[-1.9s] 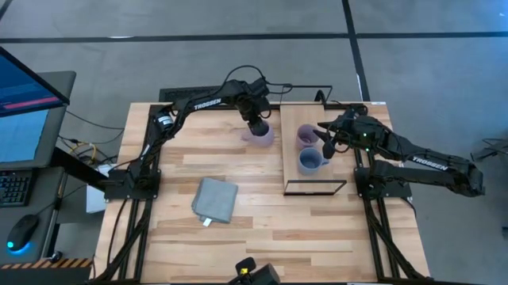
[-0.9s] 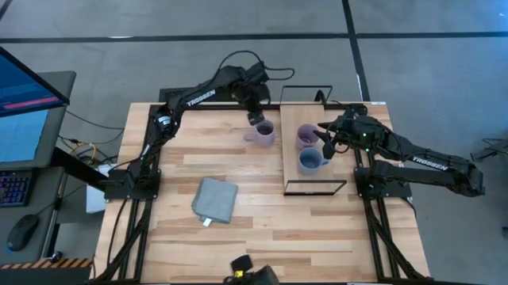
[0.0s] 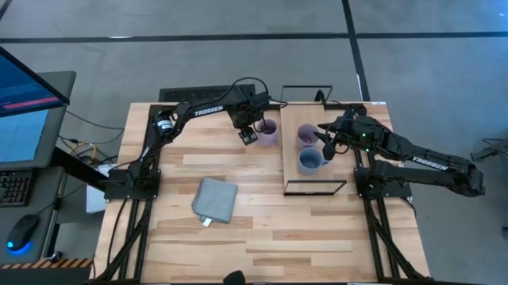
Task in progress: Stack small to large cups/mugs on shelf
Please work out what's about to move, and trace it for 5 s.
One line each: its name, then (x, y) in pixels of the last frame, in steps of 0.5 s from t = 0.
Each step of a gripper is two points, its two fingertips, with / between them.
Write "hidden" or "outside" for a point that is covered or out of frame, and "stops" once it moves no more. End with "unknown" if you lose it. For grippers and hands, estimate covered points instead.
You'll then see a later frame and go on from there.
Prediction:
large lilac mug: (266, 133) (266, 133) (267, 133) (268, 132) (268, 132) (269, 131) (270, 129) (271, 126) stops
robot's left gripper: (241, 128)/(245, 135) (239, 120)/(243, 128) (245, 128)/(249, 135) (255, 138)/(259, 145) (265, 139)/(268, 146) (267, 145)/(270, 153) (266, 148)/(268, 156) (276, 140)/(278, 148) (279, 129)/(281, 137) (270, 138)/(272, 146) (274, 120)/(276, 130)

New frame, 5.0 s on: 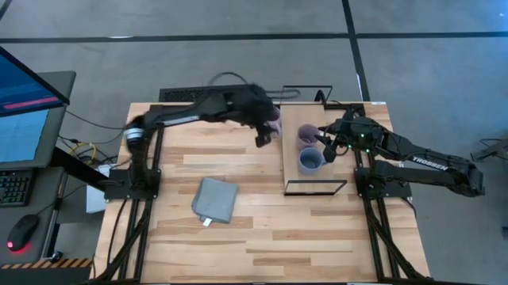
robot's left gripper: (274, 120)/(276, 130) (244, 112)/(247, 121) (228, 121)/(232, 131) (217, 132)/(219, 141) (214, 133)/(217, 143) (214, 138)/(217, 147) stops
robot's right gripper: (314, 135)/(318, 128) (311, 124)/(315, 116) (317, 114)/(320, 105) (314, 113)/(319, 100) (296, 110)/(305, 92) (276, 104)/(288, 88) (268, 121)/(282, 109) (269, 125)/(284, 116) (270, 133)/(282, 125) stops

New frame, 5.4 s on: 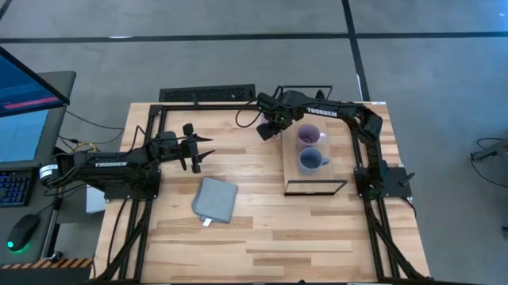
large lilac mug: (271, 122) (273, 121) (275, 121) (278, 119) (285, 114) (291, 110) (293, 110) stops
robot's right gripper: (274, 130)/(279, 127) (275, 128)/(276, 127) (272, 126)/(273, 124) (284, 123)/(286, 122) (292, 119)/(294, 118) (298, 114)/(300, 112) (300, 115)/(302, 113) (301, 116)/(304, 113) (301, 116)/(304, 113) (299, 118)/(305, 113) (297, 120)/(302, 115)

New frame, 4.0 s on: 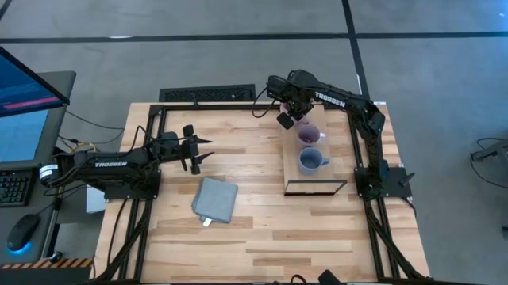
large lilac mug: (293, 110) (294, 111) (296, 111) (297, 111) (301, 108) stops
robot's right gripper: (301, 116)/(304, 113) (299, 118)/(305, 113) (297, 120)/(302, 115) (298, 126)/(302, 123) (306, 120)/(310, 116) (310, 115)/(315, 111) (313, 111)/(317, 107) (311, 113)/(315, 109) (308, 109)/(311, 104) stops

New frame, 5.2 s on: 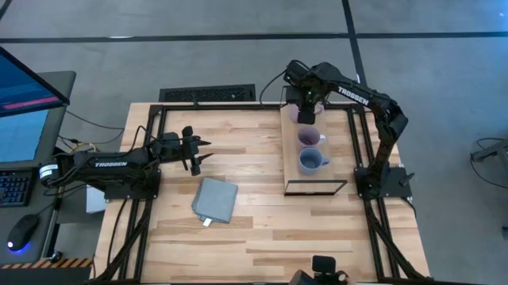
robot's right gripper: (304, 109)/(305, 104) (303, 108)/(304, 103) (302, 110)/(303, 104) (302, 110)/(303, 105) (305, 113)/(305, 108) (306, 115)/(307, 111) (307, 114)/(307, 113) (308, 110)/(308, 110) (305, 103)/(305, 103) (307, 111)/(307, 111) (306, 114)/(306, 114)

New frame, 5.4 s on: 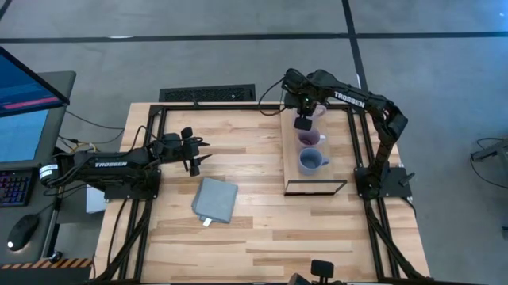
robot's right gripper: (303, 112)/(303, 112) (303, 118)/(303, 117) (307, 117)/(307, 116) (308, 119)/(308, 119) (308, 113)/(308, 112) (316, 100)/(317, 99) (313, 99)/(313, 99) (313, 102)/(313, 102) (318, 106)/(318, 106) (319, 107)/(320, 107) (319, 85)/(319, 85)

